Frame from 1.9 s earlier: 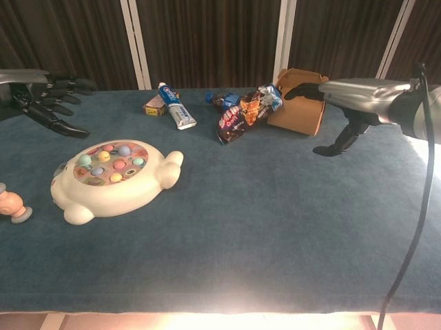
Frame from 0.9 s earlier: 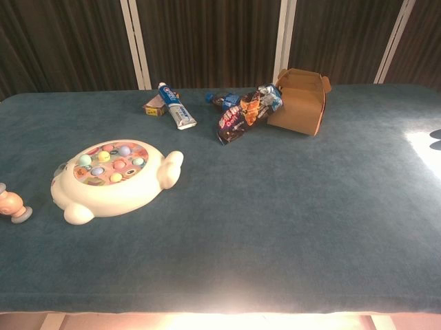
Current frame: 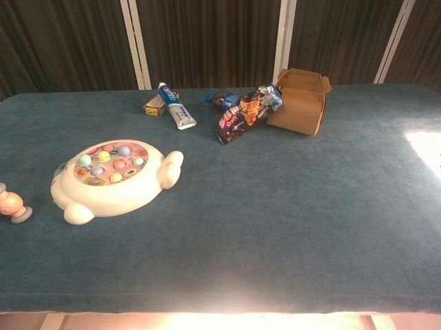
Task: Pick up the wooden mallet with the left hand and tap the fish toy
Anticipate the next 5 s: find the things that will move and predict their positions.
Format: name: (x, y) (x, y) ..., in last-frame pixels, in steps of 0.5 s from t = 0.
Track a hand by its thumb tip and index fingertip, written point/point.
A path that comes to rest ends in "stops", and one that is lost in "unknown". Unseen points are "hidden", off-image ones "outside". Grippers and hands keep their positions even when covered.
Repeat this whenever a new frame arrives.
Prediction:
peach toy mallet with grey ends: (4, 206) (4, 206) (4, 206) (4, 206) (4, 205) (4, 203) (3, 195) (1, 167) (5, 131) (37, 124) (63, 140)
left robot hand: outside outside outside outside outside outside outside outside (5, 136)/(0, 122) (42, 129)/(34, 120) (70, 144)/(61, 137)

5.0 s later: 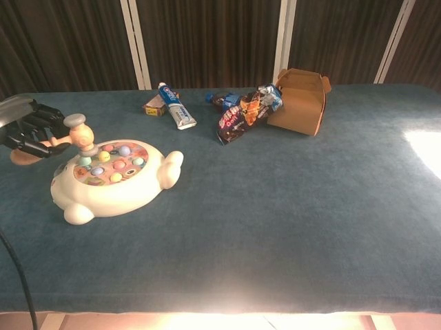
peach toy mallet with grey ends: (63, 140) (73, 131) (81, 138) (85, 131) (93, 130) (99, 136) (100, 136) (42, 132) (6, 177) (8, 206) (7, 206)
left robot hand: (70, 144)/(61, 137) (83, 133)/(74, 127) (90, 141)/(81, 134) (94, 134)/(85, 128) (103, 133)/(93, 126) (110, 139)/(100, 132) (111, 140)/(100, 132) (49, 137)/(38, 129) outside outside outside

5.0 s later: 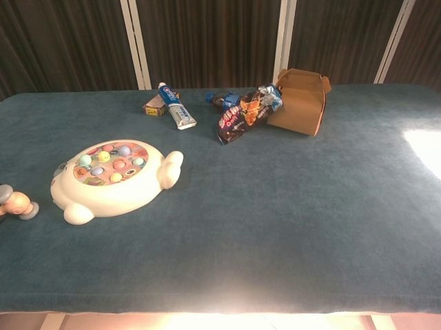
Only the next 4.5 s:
peach toy mallet with grey ends: (7, 206) (8, 205) (6, 202) (4, 195) stops

